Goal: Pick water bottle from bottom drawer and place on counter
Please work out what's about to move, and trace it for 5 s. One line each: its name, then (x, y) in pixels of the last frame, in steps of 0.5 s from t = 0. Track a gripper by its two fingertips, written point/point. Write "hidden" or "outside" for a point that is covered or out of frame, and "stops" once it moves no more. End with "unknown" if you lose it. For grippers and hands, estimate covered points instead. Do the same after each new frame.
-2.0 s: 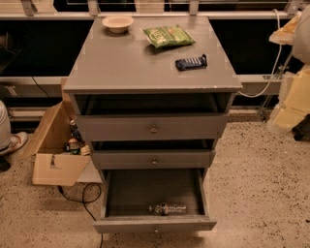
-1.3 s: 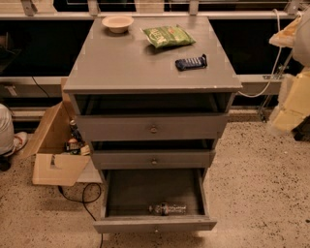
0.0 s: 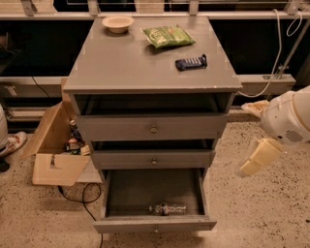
robot gripper: (243, 107)/(240, 173) (227, 126)/(224, 187) (212, 145)/(208, 200) (201, 160)/(196, 210) (197, 166)/(192, 212) (194, 172)/(189, 215) (194, 173)/(184, 213) (193, 173)/(182, 211) (191, 174)/(180, 209) (186, 175)/(177, 208) (182, 177)/(174, 209)

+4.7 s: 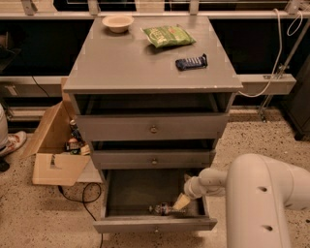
clear plastic water bottle: (168, 209) (168, 209) (168, 208) (167, 205) (167, 203) (166, 203) (166, 201) (167, 198) (172, 194) (175, 185) (180, 170)
robot gripper: (185, 175)/(175, 208) (181, 178)/(173, 210) (178, 181)/(172, 210) (175, 186)/(171, 209) (172, 190)/(170, 208) (172, 192)/(170, 208) (172, 192)/(170, 206) (173, 189)/(172, 203) (179, 185)/(177, 200) (182, 176)/(180, 192) (188, 159)/(186, 177)

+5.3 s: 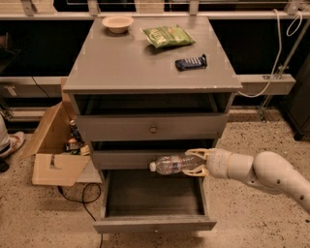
clear plastic water bottle: (178, 164) (176, 160) (173, 144) (170, 123) (171, 114) (172, 92) (163, 70) (159, 69) (149, 65) (137, 61) (129, 55)
robot gripper: (186, 153)/(183, 171) (184, 147)/(182, 167) (180, 130)/(179, 150) (178, 108)/(177, 130) (179, 100)/(178, 122) (181, 75)/(180, 99) (172, 53)/(174, 77) (169, 52)/(171, 76) (160, 49)/(161, 72) (148, 46)/(147, 67) (139, 44)/(137, 63)

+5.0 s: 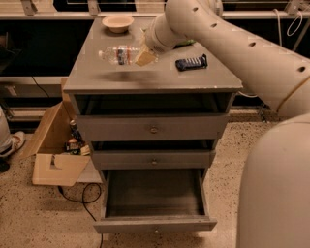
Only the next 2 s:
clear plastic water bottle: (129, 55) (125, 54) (126, 52) (131, 51) (136, 50)
robot gripper: (139, 44)/(137, 63) (134, 43)/(132, 62) (134, 43)/(131, 62) (136, 43)/(133, 62) (139, 44)/(135, 63)

